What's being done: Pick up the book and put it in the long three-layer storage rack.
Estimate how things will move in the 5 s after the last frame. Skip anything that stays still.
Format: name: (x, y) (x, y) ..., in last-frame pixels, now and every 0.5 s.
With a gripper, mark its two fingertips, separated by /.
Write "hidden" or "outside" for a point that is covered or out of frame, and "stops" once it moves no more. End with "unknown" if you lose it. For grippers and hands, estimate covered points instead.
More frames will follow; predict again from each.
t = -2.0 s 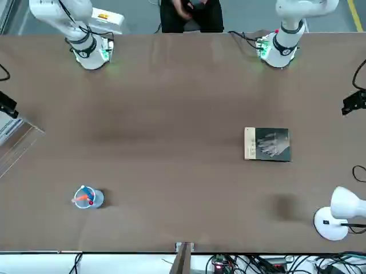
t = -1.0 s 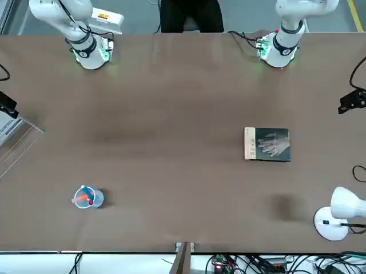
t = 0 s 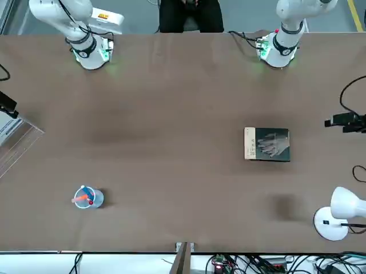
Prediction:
right gripper: (325, 124)/(343, 130) (315, 128)/(331, 134) (305, 131)/(319, 139) (298, 134)/(310, 142) (303, 132)/(312, 142) (301, 133)/(308, 143) (297, 134)/(303, 144) (296, 137)/(301, 147) (293, 140)/(297, 149) (292, 143)/(297, 152) (290, 144)/(295, 153)

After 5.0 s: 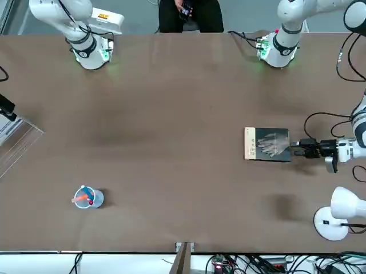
right gripper: (290, 144)/(295, 153) (288, 146)/(291, 154) (286, 147)/(289, 154) (285, 147)/(288, 154) (284, 148)/(287, 155) (283, 149)/(285, 155) (283, 149)/(285, 154) stops

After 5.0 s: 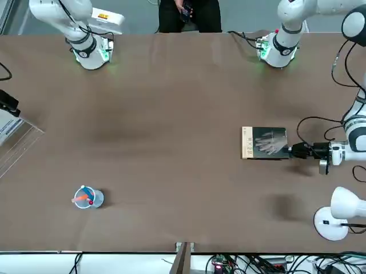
book with hands on cover: (265, 143) (264, 142) (264, 140) (263, 138) (257, 138) (245, 136) (230, 134) (215, 133) (200, 132) (182, 129) (162, 126)
left gripper: (18, 102)/(19, 114) (18, 102)/(19, 114) (18, 102)/(19, 114) (18, 102)/(19, 114) (18, 102)/(19, 114) (20, 101)/(22, 113) (24, 100)/(27, 111) (28, 99)/(32, 108) (34, 98)/(41, 103) (47, 100)/(54, 100) (58, 103)/(63, 100)
right gripper: (282, 150)/(283, 152) (281, 149)/(283, 151) (282, 147)/(283, 150) (282, 147)/(283, 149) (277, 148)/(278, 150) (267, 149)/(268, 151) (253, 147)/(254, 150) (239, 146)/(240, 149) (225, 145)/(226, 147) (206, 142)/(207, 145) (185, 138)/(186, 140)

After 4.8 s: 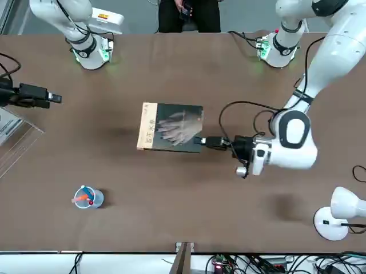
book with hands on cover: (170, 127) (150, 124) (143, 123) (135, 122) (128, 120) (126, 121) (124, 120) stops
left gripper: (56, 101)/(62, 99) (62, 106)/(66, 100) (66, 109)/(71, 106) (70, 112)/(76, 112) (74, 115)/(81, 118) (77, 115)/(82, 119) (81, 115)/(85, 121) (85, 117)/(89, 123) (88, 119)/(93, 124) (93, 118)/(97, 123) (98, 118)/(100, 122)
right gripper: (194, 140)/(195, 142) (172, 135)/(173, 137) (164, 133)/(165, 135) (156, 132)/(158, 134) (149, 130)/(150, 132) (147, 130)/(148, 132) (145, 129)/(147, 132) stops

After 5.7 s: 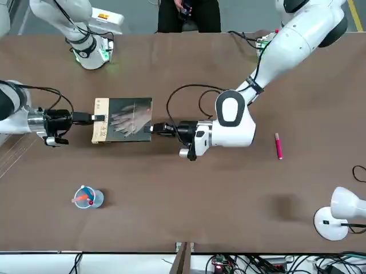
book with hands on cover: (122, 120) (121, 120) (116, 122) (104, 125) (81, 129) (59, 134) (44, 135) (33, 131) (21, 127) (11, 127) (3, 128)
left gripper: (105, 118)/(104, 121) (103, 118)/(102, 121) (97, 119)/(96, 122) (85, 122)/(84, 124) (62, 125)/(61, 128) (40, 128)/(39, 131) (26, 130)/(25, 132) (13, 126)/(12, 128) outside outside outside
right gripper: (144, 129)/(145, 131) (143, 128)/(146, 132) (141, 128)/(148, 133) (145, 129)/(152, 134) (159, 130)/(161, 136) (174, 131)/(171, 138) (194, 135)/(192, 143) (223, 137)/(221, 145) (245, 137)/(243, 146) (266, 139)/(265, 147) (288, 142)/(288, 150)

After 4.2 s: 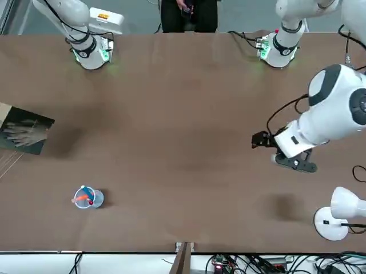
book with hands on cover: (17, 126) (8, 127) (1, 128) (0, 127) (0, 127) (0, 128) (0, 129) (0, 129) (0, 129) (0, 130) (0, 133)
right gripper: (253, 137)/(252, 146) (275, 140)/(274, 148) (295, 144)/(295, 152) (304, 139)/(304, 147) (304, 125)/(305, 134) (312, 114)/(313, 123) (322, 103)/(323, 112) (329, 99)/(329, 108) (334, 99)/(333, 108) stops

